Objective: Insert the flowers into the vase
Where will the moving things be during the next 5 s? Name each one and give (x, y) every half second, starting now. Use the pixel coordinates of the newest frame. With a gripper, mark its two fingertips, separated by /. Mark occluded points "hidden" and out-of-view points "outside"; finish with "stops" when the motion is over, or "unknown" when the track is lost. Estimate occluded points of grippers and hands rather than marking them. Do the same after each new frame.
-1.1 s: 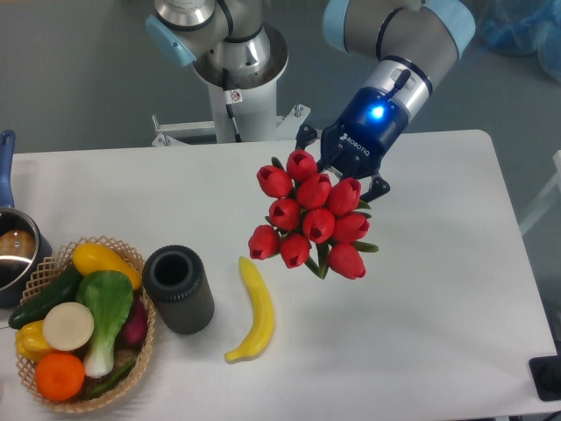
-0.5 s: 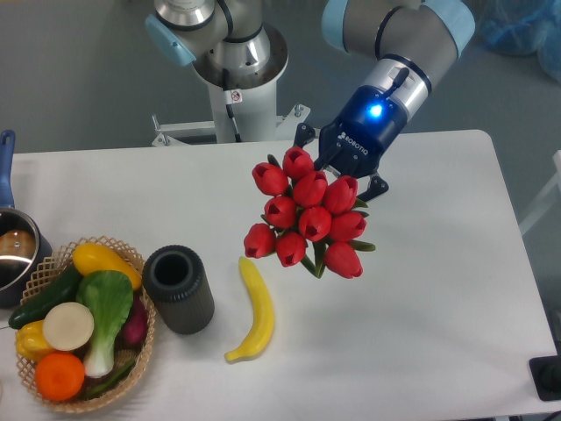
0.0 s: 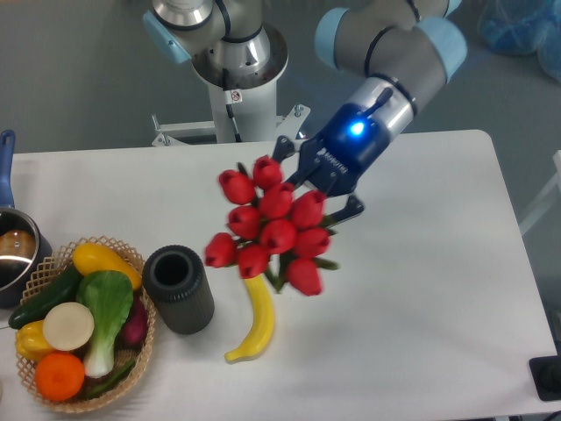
red tulip bouquet: (273, 226) (185, 227) (137, 221) (101, 214) (101, 217) (124, 225) (143, 239) (152, 246) (152, 247) (155, 252) (162, 264)
gripper: (285, 240)/(262, 221) (209, 257)/(192, 234) (146, 257)/(134, 233) (124, 252)/(114, 228) (127, 254)/(117, 230) (145, 257)/(134, 235) (160, 270)/(149, 249) (170, 275)/(159, 255) (169, 276)/(158, 254) (175, 281)/(157, 247) (183, 285)/(159, 241)

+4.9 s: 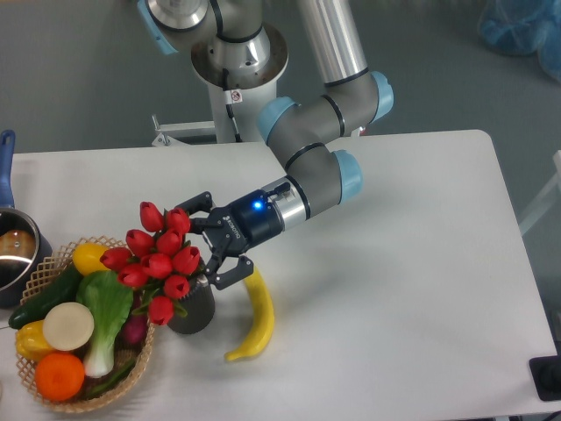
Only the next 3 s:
red tulip bouquet: (159, 263) (174, 266) (158, 267) (151, 267) stops
gripper: (181, 284)/(158, 242) (196, 286)/(168, 239) (239, 287)/(207, 244) (276, 285)/(241, 246) (366, 246)/(323, 218) (417, 192)/(371, 168) (407, 129)/(371, 97)

